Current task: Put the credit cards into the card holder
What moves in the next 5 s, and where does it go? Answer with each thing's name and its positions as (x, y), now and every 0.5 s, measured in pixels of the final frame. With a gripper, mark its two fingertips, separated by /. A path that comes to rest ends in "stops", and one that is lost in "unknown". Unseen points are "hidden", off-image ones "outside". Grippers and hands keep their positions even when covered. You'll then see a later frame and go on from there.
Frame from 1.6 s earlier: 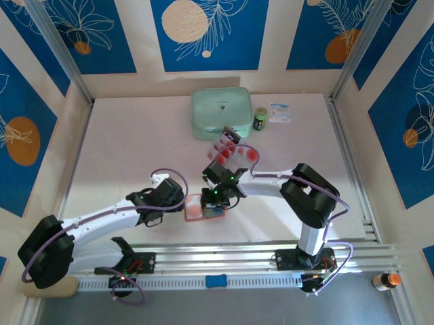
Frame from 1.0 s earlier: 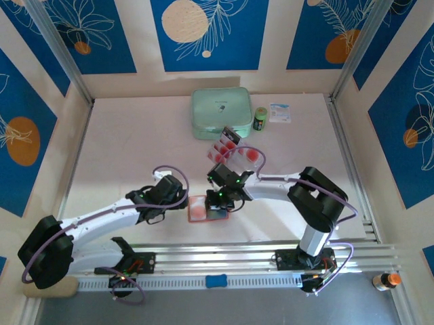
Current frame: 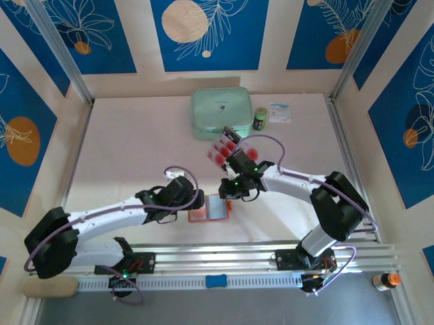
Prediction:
robot's left gripper: (175, 198)/(199, 196) (186, 198)/(210, 198) (183, 203)/(207, 203) (185, 202)/(208, 202) (185, 203)/(208, 204) (185, 203)/(208, 204) (185, 203)/(208, 204) (184, 204)/(207, 205) (184, 204)/(204, 205) stops
robot's right gripper: (222, 195)/(223, 195) (222, 198)/(223, 198) (217, 200)/(218, 200) (215, 199)/(215, 199) (217, 197)/(218, 197) (218, 193)/(219, 193) (215, 199)/(215, 199) (213, 199)/(214, 199) (214, 195)/(215, 195) (215, 199)/(220, 199) (213, 200)/(217, 200)

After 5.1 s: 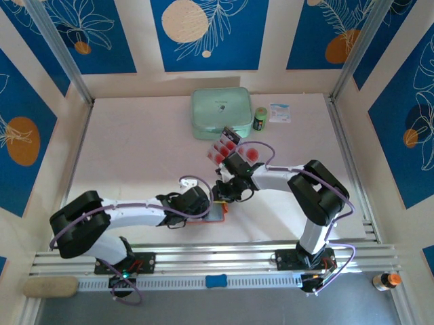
orange card holder: (205, 211) (204, 211) (204, 211) (203, 211) (209, 208) (213, 206) stops
white card with red circles: (194, 211) (193, 211) (193, 211) (193, 211) (197, 207) (201, 205) stops
robot's left gripper: (184, 204)/(204, 205) (174, 200)/(197, 201) (154, 203)/(178, 202) (152, 203)/(176, 202) (159, 201)/(182, 200) (170, 201)/(193, 201) (177, 199)/(200, 201) (178, 197)/(202, 198) stops
robot's right gripper: (212, 200)/(216, 201) (205, 198)/(216, 200) (185, 199)/(200, 200) (182, 201)/(196, 202) (186, 198)/(201, 201) (191, 188)/(205, 192) (211, 169)/(223, 173) (218, 150)/(225, 149) (217, 154)/(223, 151) (218, 154)/(222, 151) (219, 154)/(220, 154)

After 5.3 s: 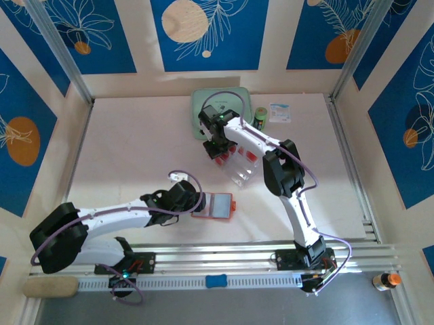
white card with red circles: (216, 158) (212, 155) (214, 182) (215, 193) (213, 194) (213, 197) (213, 200) (212, 203) (212, 205) stops
robot's left gripper: (177, 197)/(200, 197) (177, 193)/(201, 195) (175, 196)/(198, 200) (171, 199)/(194, 204) stops
robot's right gripper: (217, 154)/(217, 154) (211, 144)/(211, 144) (224, 183)/(224, 183) (218, 191)/(218, 191) (219, 193)/(219, 193) (219, 195)/(219, 195) (220, 199)/(220, 199) (219, 202)/(219, 202) (219, 204)/(219, 204) stops

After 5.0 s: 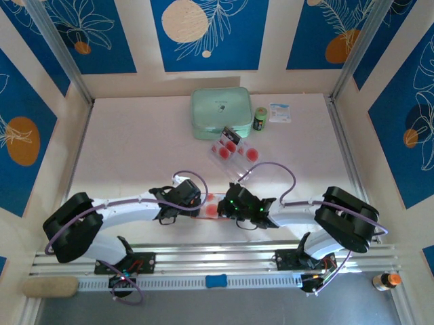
white card with red circles: (212, 207) (208, 206) (204, 206) (201, 207) (200, 207) (198, 207) (198, 207) (198, 207) (196, 206) stops
robot's left gripper: (170, 201)/(193, 205) (170, 201)/(193, 204) (169, 200)/(193, 203) (160, 197)/(184, 198) (160, 203)/(184, 204) (161, 203)/(184, 204) (158, 199)/(183, 199) (159, 203)/(182, 204) (159, 202)/(183, 204) (156, 195)/(181, 195) (156, 187)/(181, 186)
robot's right gripper: (220, 207)/(220, 207) (218, 206)/(218, 206) (207, 206)/(213, 207) (207, 199)/(210, 199) (210, 206)/(210, 206) (204, 205)/(204, 205) (208, 203)/(208, 203) (210, 206)/(210, 206) (207, 206)/(207, 206) stops

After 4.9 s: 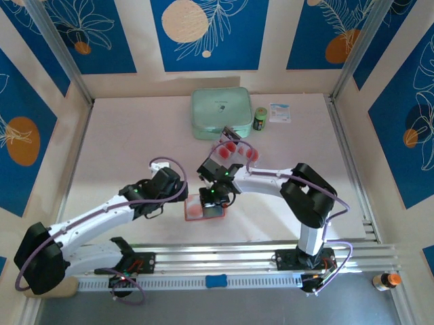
orange card holder: (205, 207) (205, 207) (205, 207) (205, 207) (205, 207) (205, 206) (205, 206) (205, 206) (207, 206) (212, 205) (216, 204)
robot's left gripper: (156, 188)/(181, 187) (157, 187)/(181, 185) (167, 187)/(190, 185) (175, 190)/(197, 187) (180, 196)/(201, 193) (186, 195)/(206, 192) (187, 192)/(205, 187) (188, 192)/(206, 186) (190, 191)/(208, 185) (215, 190)/(232, 187) (220, 189)/(236, 186)
robot's right gripper: (206, 206)/(206, 206) (212, 199)/(212, 199) (216, 200)/(216, 200) (219, 205)/(219, 205) (218, 205)/(218, 205) (218, 205)/(218, 205) (220, 203)/(220, 203) (224, 199)/(233, 198) (231, 202)/(231, 202) (228, 199)/(229, 199) (235, 196)/(243, 198)

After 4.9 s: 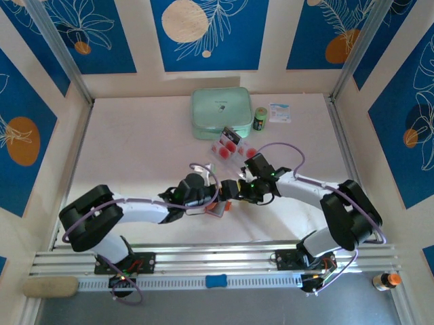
orange card holder: (216, 204) (217, 204) (217, 204) (217, 204) (217, 204) (218, 204) (220, 204) (223, 203) stops
robot's left gripper: (222, 188)/(237, 185) (213, 195)/(230, 192) (210, 193)/(228, 189) (190, 175)/(207, 168) (170, 187)/(189, 179) (173, 189)/(194, 183) (182, 191)/(204, 189) (194, 194)/(215, 194) (196, 195)/(219, 198) (196, 195)/(219, 201) (198, 193)/(219, 202)
robot's right gripper: (233, 196)/(241, 198) (240, 192)/(248, 194) (240, 192)/(248, 194) (219, 192)/(227, 192) (203, 197)/(209, 196) (216, 211)/(219, 210) (221, 211)/(224, 211) (226, 210)/(229, 210) (229, 207)/(231, 207) (239, 196)/(245, 197) (234, 198)/(241, 199)

